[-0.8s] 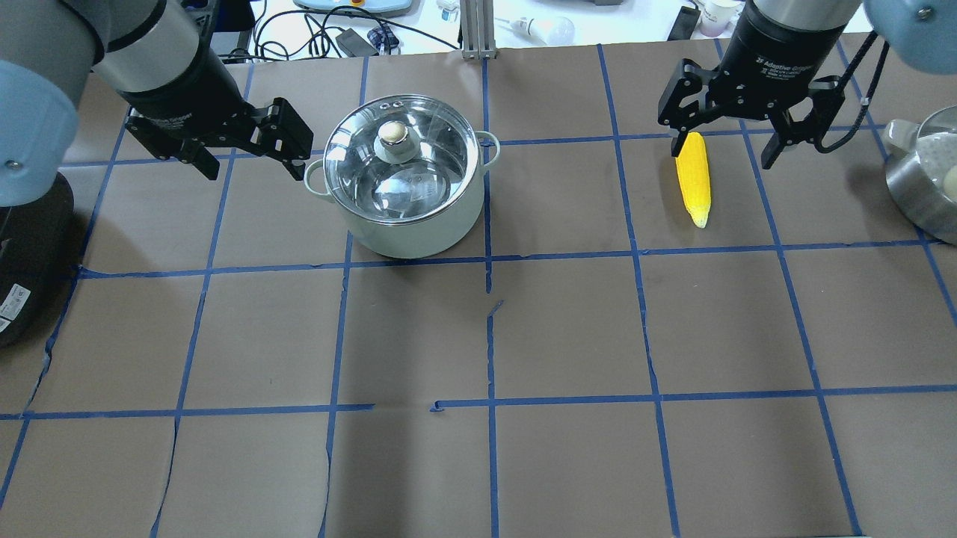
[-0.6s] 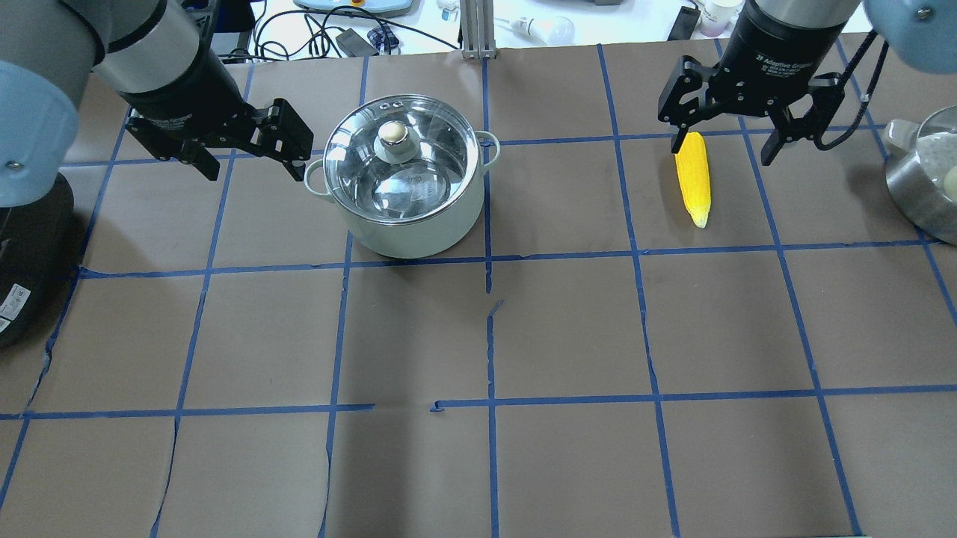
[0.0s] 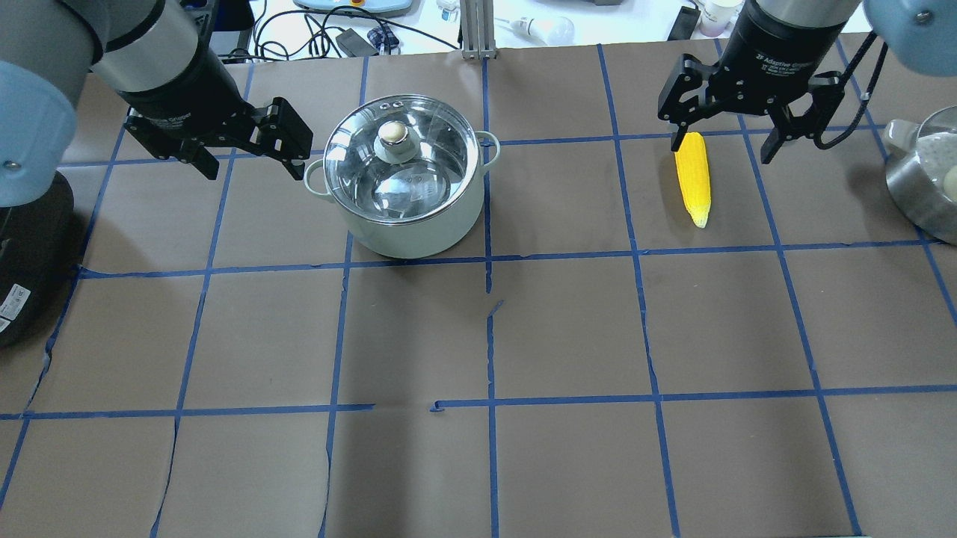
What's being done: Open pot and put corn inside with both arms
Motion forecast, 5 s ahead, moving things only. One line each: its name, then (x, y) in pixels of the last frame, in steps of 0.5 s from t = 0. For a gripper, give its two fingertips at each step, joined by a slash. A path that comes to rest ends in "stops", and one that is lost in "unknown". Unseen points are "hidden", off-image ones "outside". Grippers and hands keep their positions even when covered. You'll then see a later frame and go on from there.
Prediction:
robot's left gripper: (221, 174)/(298, 173) (220, 172)/(298, 171) (221, 173)/(299, 172) (219, 172)/(297, 171) (216, 172)/(294, 170) (216, 172)/(294, 171) (219, 173)/(296, 171) (226, 158)/(301, 153) (272, 112)/(339, 103) (348, 115)/(406, 109) (362, 134)/(416, 129)
robot's right gripper: (677, 146)/(759, 157) (678, 147)/(760, 158) (677, 147)/(759, 158) (677, 148)/(759, 159) (677, 151)/(760, 161) (677, 158)/(759, 167) (678, 156)/(759, 165) (671, 140)/(745, 149) (679, 134)/(743, 141) (682, 146)/(737, 153) (669, 161)/(718, 168)

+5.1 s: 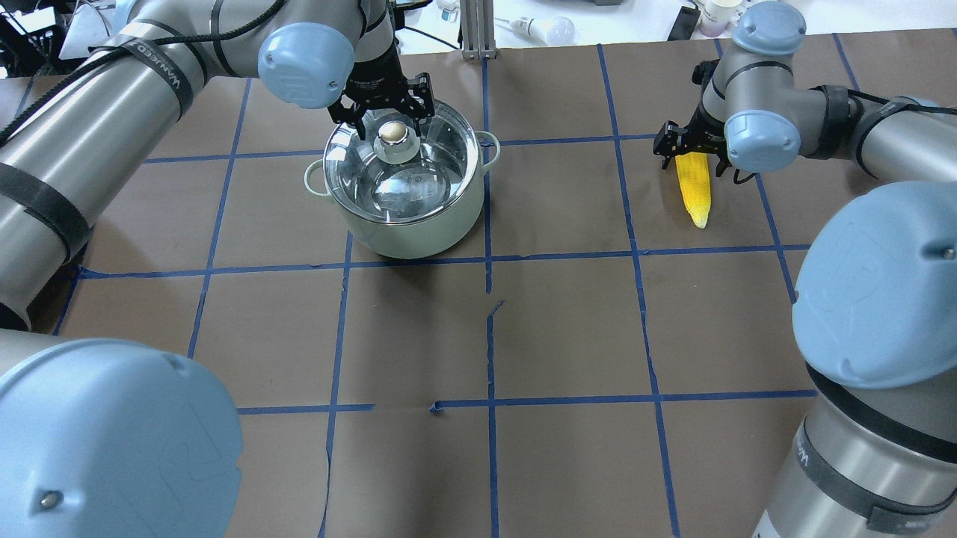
glass pot lid: (401, 155) (399, 153) (376, 132) (308, 143) (230, 166) (227, 195) (223, 225) (220, 254) stops
yellow corn cob: (694, 178) (694, 178) (692, 154) (601, 133) (486, 116) (466, 135) (445, 154) (424, 172) stops
robot's left gripper: (363, 135)/(416, 131) (379, 137)/(410, 134) (365, 111)/(396, 107) (276, 109)/(310, 106) (207, 146)/(239, 146) (186, 200)/(215, 199) (197, 233)/(224, 232) (202, 241)/(228, 240) (188, 232)/(229, 231) (164, 198)/(222, 196) (171, 143)/(242, 144)
robot's right gripper: (667, 164)/(717, 171) (672, 170)/(709, 175) (684, 145)/(710, 147) (590, 101)/(616, 101) (471, 102)/(494, 103) (409, 135)/(430, 137) (387, 138)/(431, 142) (384, 123)/(443, 125) (449, 106)/(515, 109) (567, 106)/(644, 107) (634, 159)/(716, 157)

